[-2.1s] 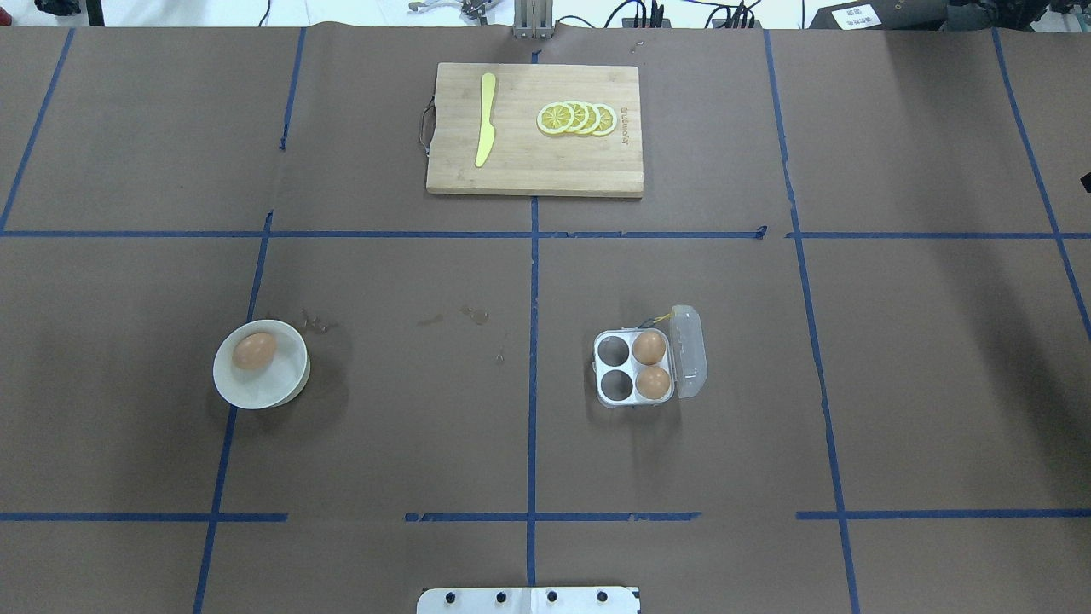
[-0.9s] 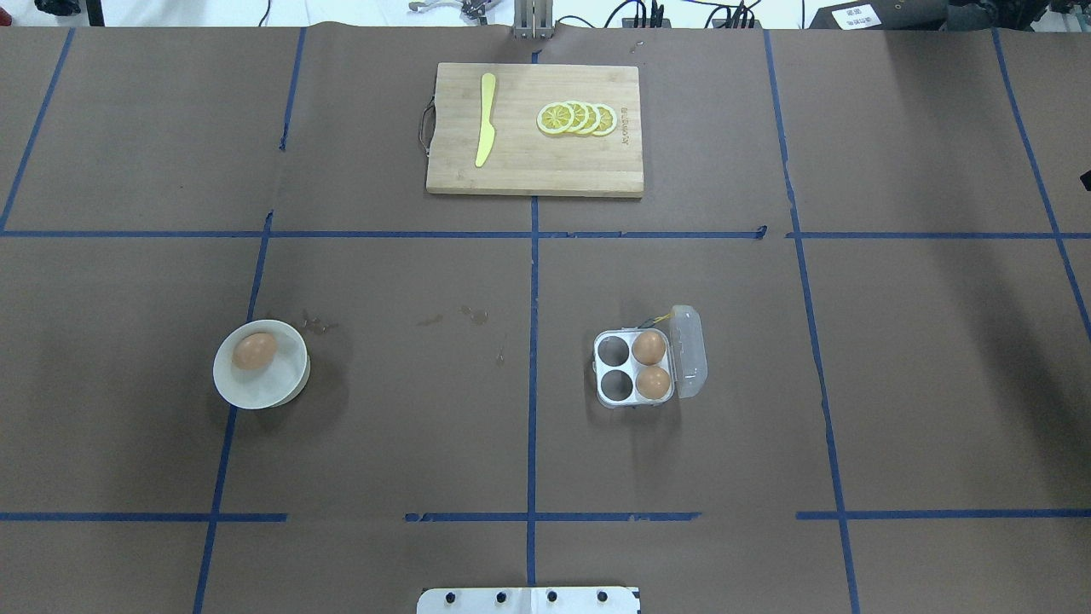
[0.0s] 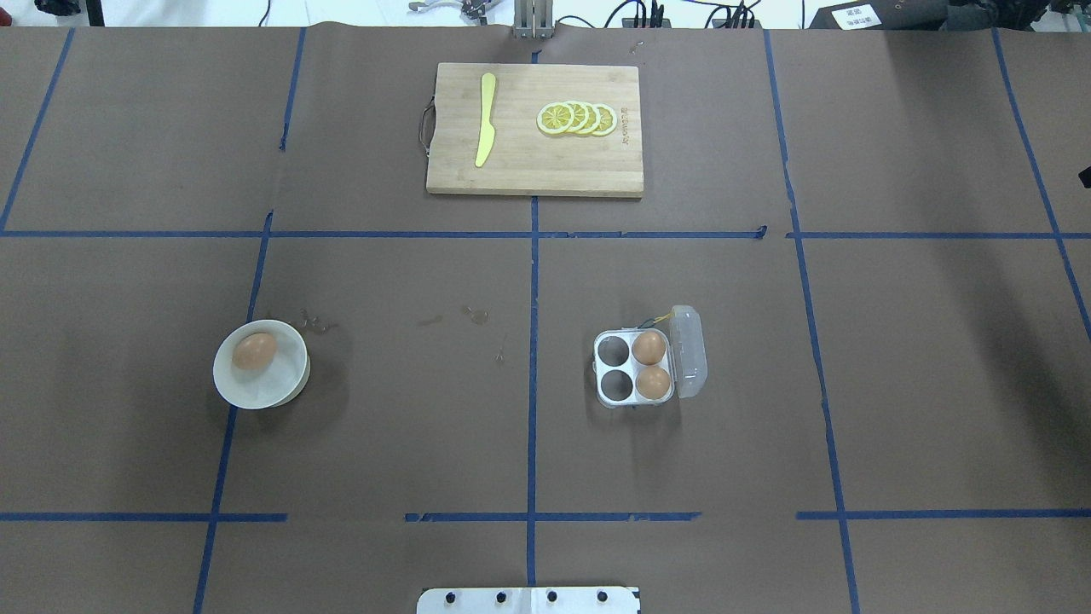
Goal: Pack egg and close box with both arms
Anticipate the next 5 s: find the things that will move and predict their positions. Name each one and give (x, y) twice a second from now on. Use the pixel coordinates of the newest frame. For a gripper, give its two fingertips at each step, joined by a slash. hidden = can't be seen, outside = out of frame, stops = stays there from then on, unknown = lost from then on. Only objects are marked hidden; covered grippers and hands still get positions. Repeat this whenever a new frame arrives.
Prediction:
robot's left gripper: outside outside outside outside/(22, 201) (83, 206)/(131, 250) (159, 271)/(207, 314) (207, 329)/(249, 365) (217, 343)/(253, 373) (221, 344)/(253, 371) (239, 342)/(270, 369) (241, 343)/(271, 370)
robot's right gripper: (1082, 185)/outside (1083, 189)/outside (1086, 209)/outside (1078, 217)/outside (1074, 219)/outside (1065, 224)/outside (1059, 228)/outside (1056, 231)/outside stops

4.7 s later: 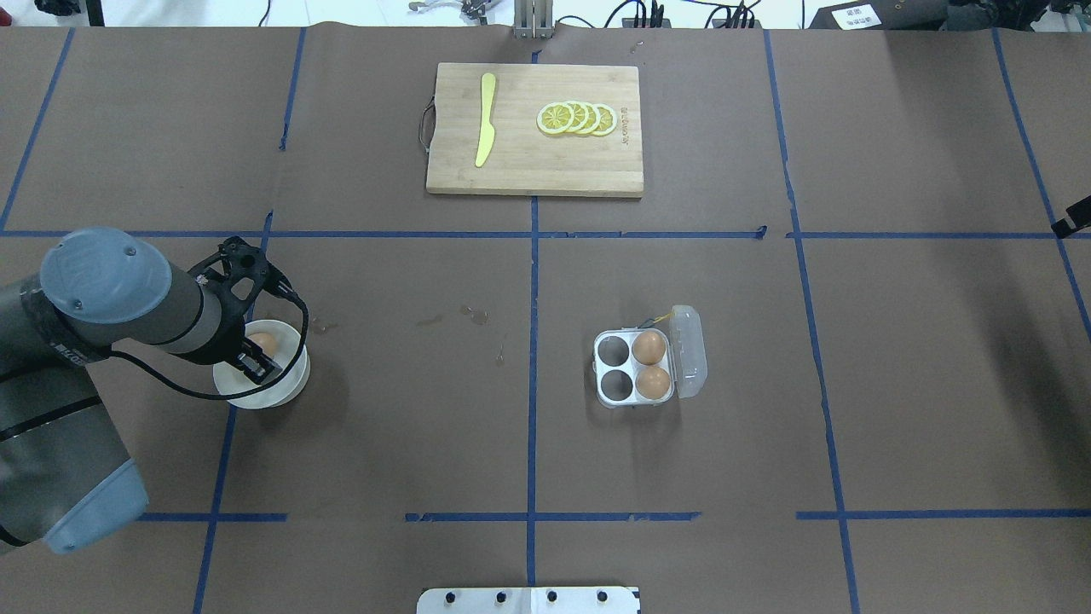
brown egg: (259, 346) (259, 346) (259, 346) (260, 346) (263, 348) (266, 350) (268, 348) (266, 329) (351, 291) (460, 284) (558, 307)
robot's left gripper: (241, 342)/(271, 369) (241, 343)/(271, 370) (241, 344)/(271, 370) (241, 344)/(271, 371) (244, 346)/(273, 372) (248, 346)/(276, 371) (250, 347)/(272, 367) (249, 321)/(273, 341) (324, 273)/(350, 293) (441, 287)/(466, 306) (546, 307)/(571, 327)

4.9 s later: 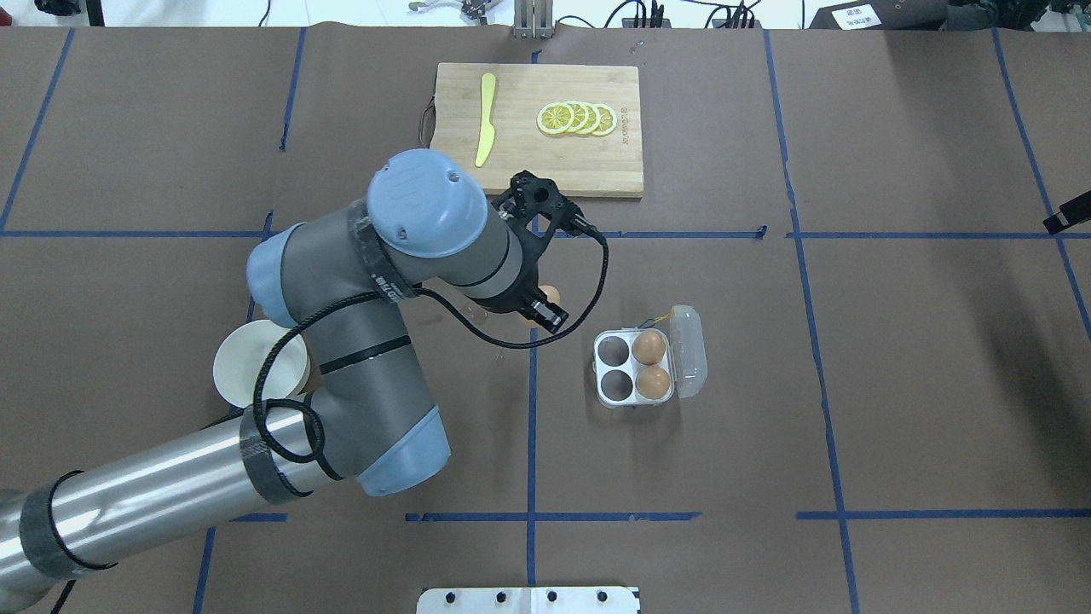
brown egg: (542, 298) (599, 330) (612, 349) (618, 366) (620, 376) stops
robot's left gripper: (521, 300)/(545, 320) (585, 331)/(609, 351) (604, 349)/(629, 369) (607, 367)/(632, 387) (608, 371)/(633, 391) (593, 359)/(645, 400) (584, 338)/(638, 379) (457, 260)/(514, 292) (305, 174)/(360, 210) (204, 136)/(257, 177) (198, 132)/(250, 174)
robot's right gripper: (1047, 230)/outside (1046, 229)/outside (1046, 229)/outside (1046, 229)/outside (1046, 228)/outside (1045, 227)/outside (1044, 226)/outside (1002, 225)/(1055, 218) (866, 257)/(920, 263) (750, 311)/(763, 313) (665, 326)/(665, 326)

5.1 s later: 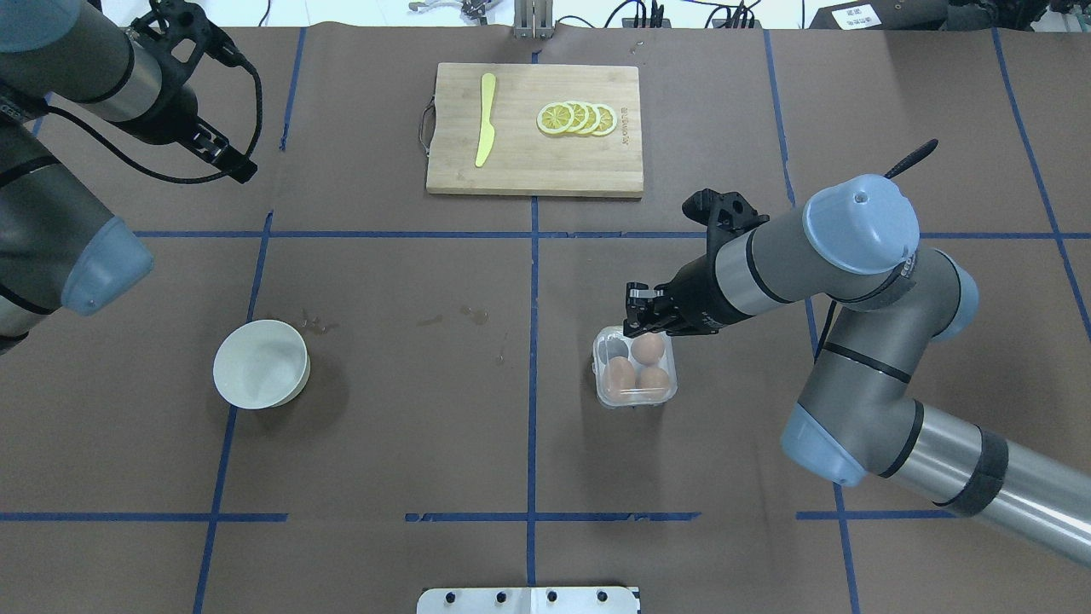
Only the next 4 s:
robot's left gripper: (197, 131)/(250, 173) (166, 122)/(220, 165) (23, 115)/(79, 155) outside outside outside outside outside outside
robot's right gripper: (634, 328)/(634, 328) (667, 272)/(668, 272) (803, 197)/(841, 215) (978, 181)/(1035, 193) (1056, 205)/outside outside outside outside (1088, 227)/outside

